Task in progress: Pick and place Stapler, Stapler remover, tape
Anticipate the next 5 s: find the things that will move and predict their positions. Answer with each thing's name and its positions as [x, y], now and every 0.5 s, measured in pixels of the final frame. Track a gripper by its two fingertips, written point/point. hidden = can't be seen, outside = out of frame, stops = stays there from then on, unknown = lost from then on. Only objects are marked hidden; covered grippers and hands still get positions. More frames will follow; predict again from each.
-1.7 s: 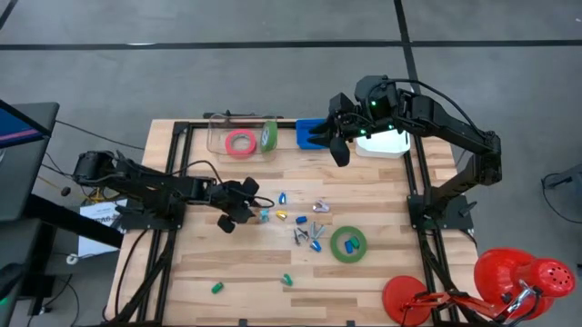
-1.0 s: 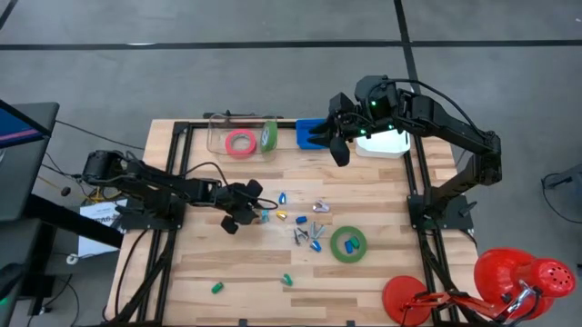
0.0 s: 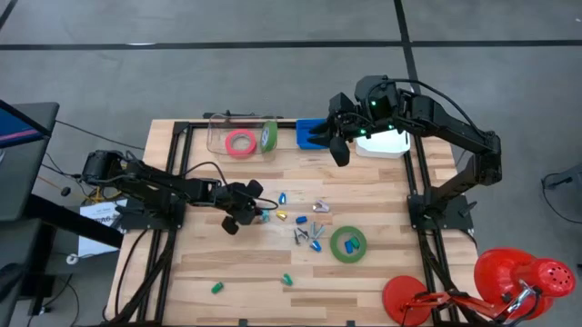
teal staple remover: [265, 216] [265, 217] [265, 218] [264, 218] [264, 218] [264, 218] [264, 218] [264, 219] [266, 215] [268, 210] [270, 204]
robot's left gripper: [263, 214]/[262, 214] [263, 214]/[263, 214] [270, 211]/[269, 211] [273, 206]/[272, 208] [275, 203]/[271, 213] [272, 210]/[269, 218] [270, 212]/[268, 218] [269, 214]/[268, 217] [268, 215]/[268, 215] [272, 207]/[272, 207] [269, 196]/[269, 196]

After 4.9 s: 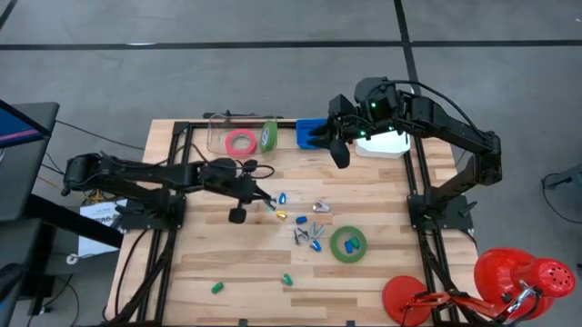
teal staple remover: [270, 205] [269, 197] [267, 188] [266, 179] [265, 179] [265, 178] [265, 178] [265, 178] [266, 176] [265, 174] [269, 168]
robot's left gripper: [270, 198]/[270, 198] [268, 185]/[268, 185] [265, 176]/[265, 176] [258, 170]/[258, 170] [258, 170]/[258, 170] [258, 169]/[258, 169] [258, 169]/[258, 169] [258, 169]/[258, 169] [258, 169]/[258, 169] [258, 169]/[258, 169] [259, 162]/[258, 168]
robot's right gripper: [307, 142]/[308, 135] [303, 137]/[304, 129] [299, 142]/[299, 126] [289, 162]/[287, 145] [276, 174]/[273, 158] [275, 172]/[272, 157] [271, 172]/[269, 158] [268, 173]/[266, 158] [267, 168]/[266, 161] stops

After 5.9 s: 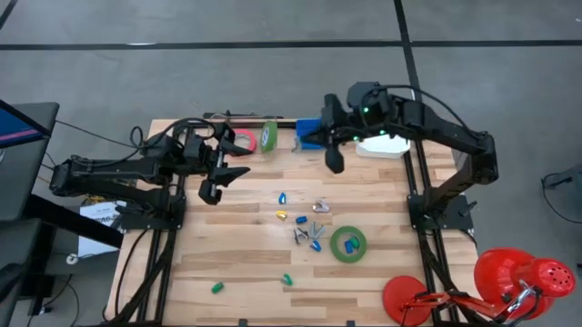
teal staple remover: [297, 144] [312, 142] [327, 140] hidden [384, 144] hidden hidden hidden hidden hidden hidden
robot's right gripper: [302, 139]/[302, 139] [323, 130]/[323, 130] [333, 132]/[333, 132] [358, 130]/[358, 130] [383, 126]/[383, 126] [394, 127]/[394, 127] [399, 124]/[399, 124] [401, 122]/[401, 122] [392, 130]/[392, 130] [391, 138]/[391, 138] [388, 138]/[394, 138]

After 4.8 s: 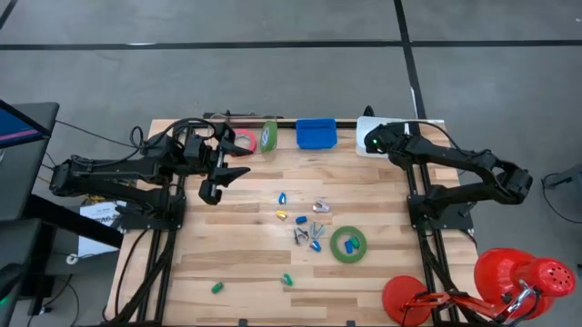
small pink stapler: [321, 206] [321, 206] [321, 206] [321, 206] [321, 206] [321, 206] [321, 206] [321, 206] [321, 205] [322, 200] [323, 190]
robot's right gripper: [390, 138]/[392, 138] [381, 135]/[392, 135] [368, 138]/[380, 134] [345, 166]/[353, 157] [330, 187]/[335, 179] [321, 203]/[325, 195] [317, 208]/[321, 200] [318, 200]/[321, 196] [320, 199]/[320, 198] [320, 198]/[320, 198] [315, 192]/[315, 192]

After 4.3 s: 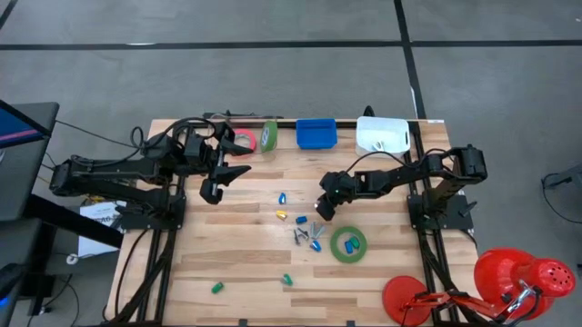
small pink stapler: [321, 204] [322, 194] [324, 184] hidden [374, 139] [369, 136] [365, 134] hidden hidden [365, 134] [365, 134]
robot's right gripper: [320, 199]/[320, 198] [316, 196]/[316, 196] [323, 178]/[323, 178] [355, 152]/[355, 152] [380, 129]/[380, 129] [379, 123]/[379, 123] [374, 127]/[375, 126] [368, 126]/[376, 125] [340, 150]/[348, 144] [331, 203]/[333, 193] [331, 215]/[331, 203]

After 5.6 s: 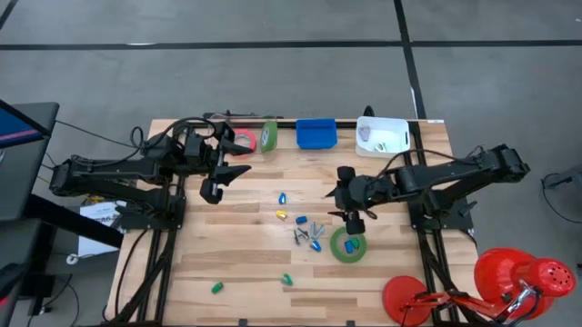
robot's right gripper: [329, 213]/[326, 198] [328, 236]/[322, 224] [326, 238]/[320, 229] [323, 231]/[322, 229] [322, 229]/[322, 229] [320, 218]/[320, 218] [324, 188]/[324, 188] [347, 151]/[347, 151] [371, 139]/[371, 139] [380, 132]/[380, 132] [383, 133]/[383, 133]

